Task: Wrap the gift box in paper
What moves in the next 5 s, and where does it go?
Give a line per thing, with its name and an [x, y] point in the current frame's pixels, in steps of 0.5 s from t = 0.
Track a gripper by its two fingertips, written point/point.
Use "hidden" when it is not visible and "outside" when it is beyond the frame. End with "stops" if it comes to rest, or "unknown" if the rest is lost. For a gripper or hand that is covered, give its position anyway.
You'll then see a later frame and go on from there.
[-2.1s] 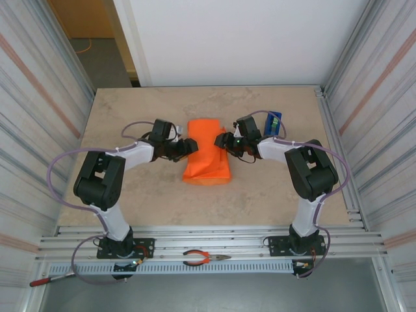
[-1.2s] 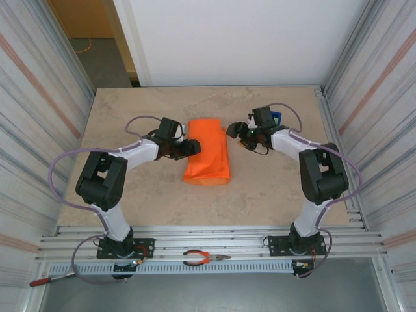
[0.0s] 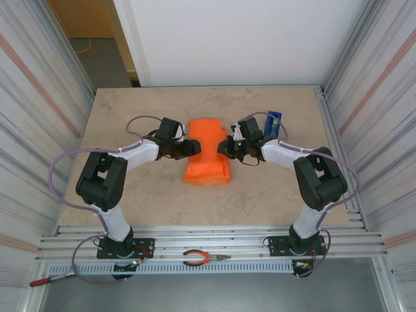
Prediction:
robot's right gripper: [217, 150]/[218, 151] [224, 142]/[227, 144] [267, 125]/[272, 131] [278, 129]/[281, 136] [273, 129]/[275, 133] [273, 128]/[275, 132] [274, 129]/[275, 133] [274, 131]/[275, 131] [274, 126]/[274, 127] [274, 131]/[274, 131] [273, 136]/[273, 136]

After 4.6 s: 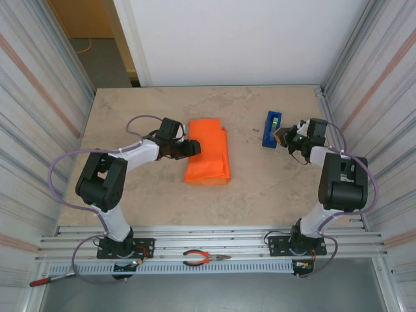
piece of clear tape: [274, 136] [272, 141] [271, 144] [270, 144] [265, 142] [242, 133] [224, 137] [221, 144] stops
robot's right gripper: [274, 133]/[274, 133] [272, 138]/[272, 138] [271, 143]/[271, 144] [270, 142]/[270, 142] [265, 142]/[265, 142] [242, 129]/[242, 130] [220, 135]/[220, 135] [221, 145]/[221, 145] stops

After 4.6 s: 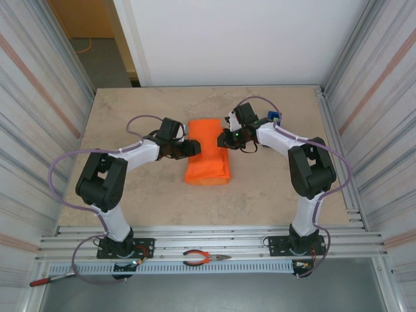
robot's left gripper: [190, 153]/[199, 151] [190, 153]/[200, 151] [190, 153]/[200, 151] [191, 153]/[201, 151] [191, 153]/[201, 151] [191, 153]/[201, 151] [191, 153]/[201, 151] [191, 153]/[201, 151] [190, 152]/[201, 150] [178, 148]/[190, 145] [184, 157]/[196, 153]
robot's right gripper: [218, 145]/[221, 145] [218, 145]/[222, 145] [219, 144]/[222, 145] [219, 144]/[223, 144] [218, 143]/[224, 144] [222, 137]/[226, 138] [221, 145]/[222, 145] [221, 143]/[221, 143] [223, 151]/[223, 151] [231, 135]/[240, 140] [221, 138]/[231, 144]

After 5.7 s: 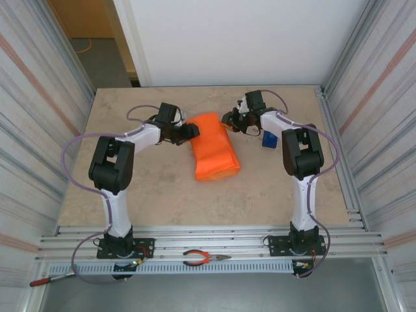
robot's left gripper: [190, 138]/[199, 134] [183, 133]/[193, 128] [178, 163]/[180, 163] [199, 172]/[200, 171] [178, 165]/[186, 162] [186, 157]/[198, 154] [194, 158]/[204, 156] [187, 162]/[198, 160] [193, 168]/[202, 166] [176, 155]/[186, 152] [179, 165]/[189, 162]
robot's right gripper: [221, 122]/[224, 125] [228, 127]/[237, 135] [244, 147]/[247, 150] [235, 156]/[237, 157] [241, 151]/[247, 155] [227, 140]/[239, 145] [222, 153]/[232, 157] [224, 149]/[237, 154] [222, 157]/[232, 161] [239, 155]/[247, 159] [232, 163]/[234, 164]

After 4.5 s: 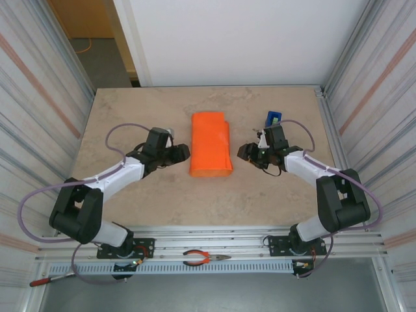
robot's left gripper: [178, 155]/[188, 152] [178, 165]/[188, 162] [180, 165]/[190, 162] [178, 157]/[190, 154] [189, 162]/[201, 161] stops
robot's right gripper: [238, 154]/[246, 159] [234, 163]/[236, 164] [237, 159]/[239, 160] [227, 147]/[241, 153] [219, 158]/[233, 162] [221, 158]/[234, 162] [222, 160]/[232, 162] [222, 157]/[232, 159] [228, 162]/[234, 163] [225, 161]/[234, 163] [225, 158]/[238, 162]

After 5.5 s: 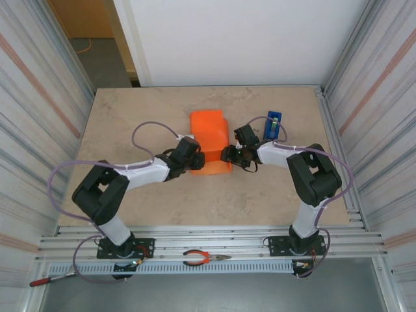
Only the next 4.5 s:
robot's left gripper: [189, 158]/[200, 158] [191, 162]/[199, 161] [195, 162]/[197, 162] stops
robot's right gripper: [223, 157]/[233, 160] [225, 157]/[234, 160] [225, 157]/[233, 160] [223, 158]/[233, 160] [226, 159]/[236, 162] [231, 164]/[232, 164] [231, 164]/[232, 164] [225, 156]/[235, 159] [230, 159]/[231, 159] [229, 159]/[230, 159]

